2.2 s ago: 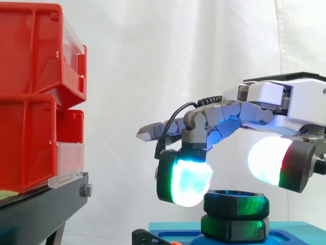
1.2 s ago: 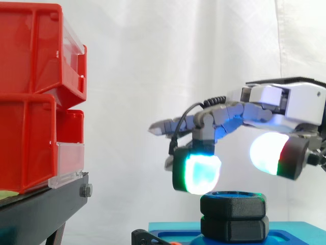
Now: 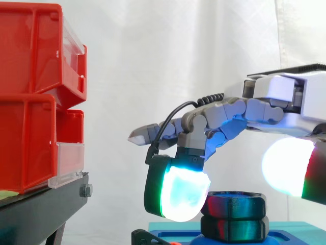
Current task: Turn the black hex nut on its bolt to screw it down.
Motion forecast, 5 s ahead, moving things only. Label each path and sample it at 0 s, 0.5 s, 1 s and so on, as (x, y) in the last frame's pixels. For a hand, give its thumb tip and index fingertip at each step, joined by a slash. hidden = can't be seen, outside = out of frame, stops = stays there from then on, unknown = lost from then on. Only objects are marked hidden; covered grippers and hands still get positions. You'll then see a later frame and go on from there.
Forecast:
robot hand with glowing fingertips: (280, 182)/(186, 212) (274, 190)/(191, 214) (266, 207)/(187, 210) (276, 219)/(187, 209) (280, 225)/(186, 208) (282, 228)/(187, 206) (282, 229)/(189, 204) (280, 230)/(188, 197) (278, 187)/(169, 160) (307, 212)/(184, 196) (310, 224)/(191, 214)

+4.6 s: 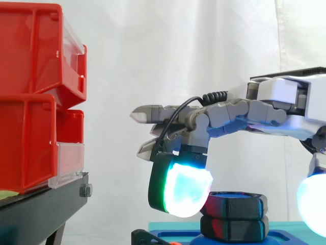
robot hand with glowing fingertips: (315, 221)/(188, 208) (309, 225)/(192, 215) (289, 232)/(191, 215) (275, 236)/(191, 213) (270, 224)/(189, 204) (284, 193)/(199, 183) (315, 140)/(240, 151) (325, 87)/(290, 109) (325, 84)/(316, 110) (325, 89)/(322, 119) (325, 85)/(323, 115)

